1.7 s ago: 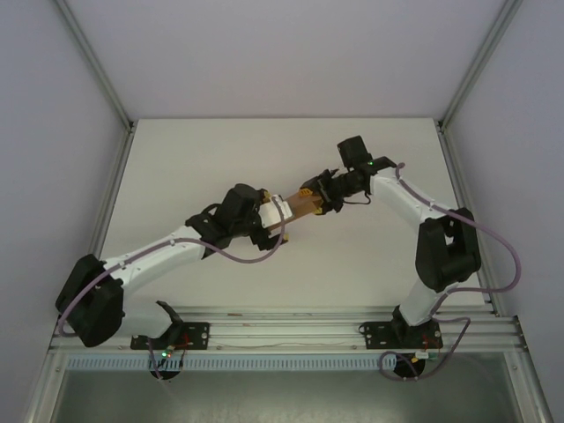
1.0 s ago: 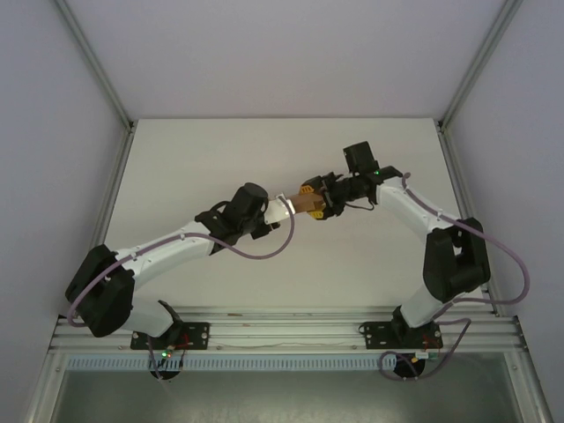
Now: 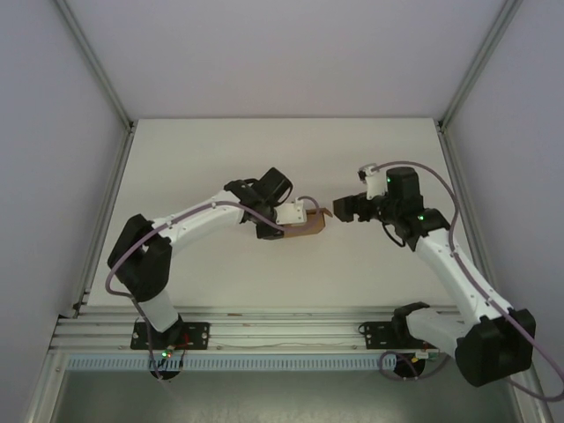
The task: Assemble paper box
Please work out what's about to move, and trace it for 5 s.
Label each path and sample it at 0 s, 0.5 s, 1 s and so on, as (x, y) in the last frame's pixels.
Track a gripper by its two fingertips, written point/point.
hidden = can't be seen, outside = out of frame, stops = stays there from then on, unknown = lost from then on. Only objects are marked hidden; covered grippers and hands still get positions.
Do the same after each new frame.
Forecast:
robot's left gripper: (279, 220)/(280, 232) (282, 223)/(283, 234) (282, 223)/(283, 234) (283, 222)/(284, 233) (285, 220)/(286, 230) (284, 221)/(286, 231) (279, 208)/(287, 236) (262, 191)/(283, 211) (264, 202)/(274, 210) (267, 204)/(272, 207) (271, 206)/(271, 206)
robot's right gripper: (332, 205)/(353, 192) (322, 210)/(329, 200) (318, 214)/(324, 206) (324, 209)/(324, 209) (325, 208)/(325, 208) (324, 209)/(324, 209) (323, 207)/(324, 207) (319, 209)/(320, 209) stops

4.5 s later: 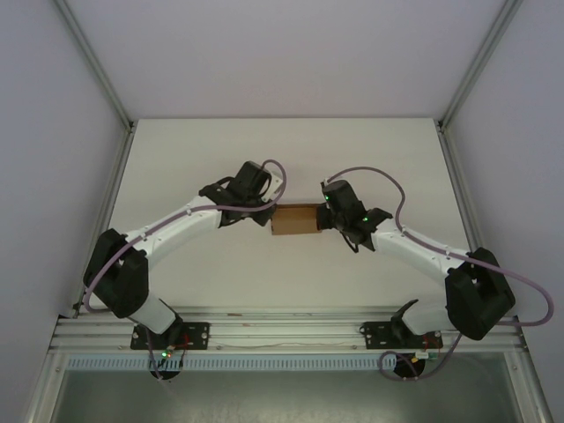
robot's left gripper: (267, 204)/(272, 207) (271, 206)/(271, 206) (270, 208)/(271, 208) (270, 210)/(270, 210) (269, 217)/(270, 217) (272, 217)/(272, 217) (273, 216)/(274, 216) (264, 220)/(274, 222) (258, 208)/(274, 209) (272, 218)/(274, 218) (265, 212)/(278, 213)
robot's right gripper: (318, 209)/(318, 209) (316, 211)/(316, 211) (315, 212)/(315, 212) (315, 212)/(316, 212) (316, 213)/(317, 213) (310, 219)/(322, 214) (317, 199)/(332, 195) (314, 208)/(322, 207) (315, 208)/(322, 207) (316, 210)/(320, 210) (312, 207)/(321, 205)

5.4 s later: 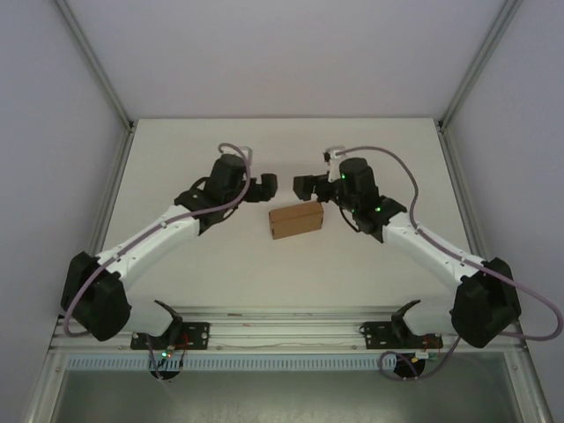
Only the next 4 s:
brown cardboard box: (296, 220) (296, 220) hidden hidden hidden hidden (303, 197) stops
robot's left gripper: (240, 177)/(272, 179) (181, 204)/(212, 195) (181, 211)/(211, 201) (177, 212)/(208, 201) (176, 216)/(207, 206) (180, 217)/(210, 207) (173, 208)/(205, 199) (152, 212)/(183, 203) (155, 206)/(185, 199)
robot's right gripper: (293, 183)/(320, 169) (288, 223)/(284, 192) (292, 228)/(285, 205) (295, 211)/(292, 195) (298, 190)/(297, 176) (302, 226)/(297, 204) (313, 202)/(333, 173) (380, 203)/(412, 204) (381, 193)/(412, 196)

